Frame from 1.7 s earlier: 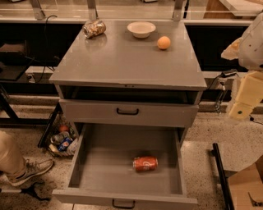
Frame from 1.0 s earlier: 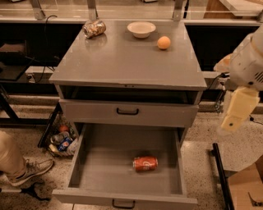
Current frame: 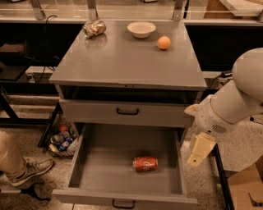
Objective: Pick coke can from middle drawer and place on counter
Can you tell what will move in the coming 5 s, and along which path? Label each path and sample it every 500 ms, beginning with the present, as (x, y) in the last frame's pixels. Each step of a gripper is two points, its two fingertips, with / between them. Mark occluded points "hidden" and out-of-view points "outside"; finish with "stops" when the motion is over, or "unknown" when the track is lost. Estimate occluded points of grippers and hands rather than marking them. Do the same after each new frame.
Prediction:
robot gripper with yellow fingers: (191, 164)/(185, 111) (175, 169)/(173, 118) (158, 173)/(158, 126) (149, 176)/(149, 132) (151, 176)/(151, 133) (154, 176)/(153, 135) (152, 177)/(150, 138) (148, 179)/(146, 142) (146, 176)/(144, 148) (144, 171)/(143, 154) (148, 169)/(146, 152)

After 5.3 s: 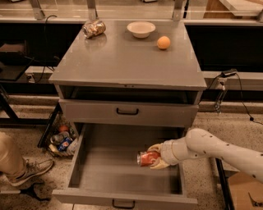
red coke can: (150, 158) (159, 147) (162, 141) (167, 116) (164, 93) (158, 74) (151, 57) (142, 55) (135, 54) (132, 55) (131, 56)
robot gripper with yellow fingers: (151, 167)/(148, 149) (159, 157)/(156, 137) (162, 150)/(158, 130) (168, 126)/(163, 105) (165, 104)/(159, 82) (159, 85)/(153, 63) (152, 68)/(148, 47) (141, 64)/(138, 45) (134, 62)/(131, 44) (131, 63)/(128, 45) (129, 64)/(126, 46)

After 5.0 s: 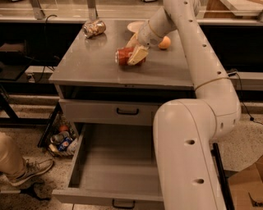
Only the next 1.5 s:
robot gripper with yellow fingers: (129, 64)/(126, 46) (137, 68)/(132, 34) (157, 62)/(154, 20) (173, 57)/(171, 11)

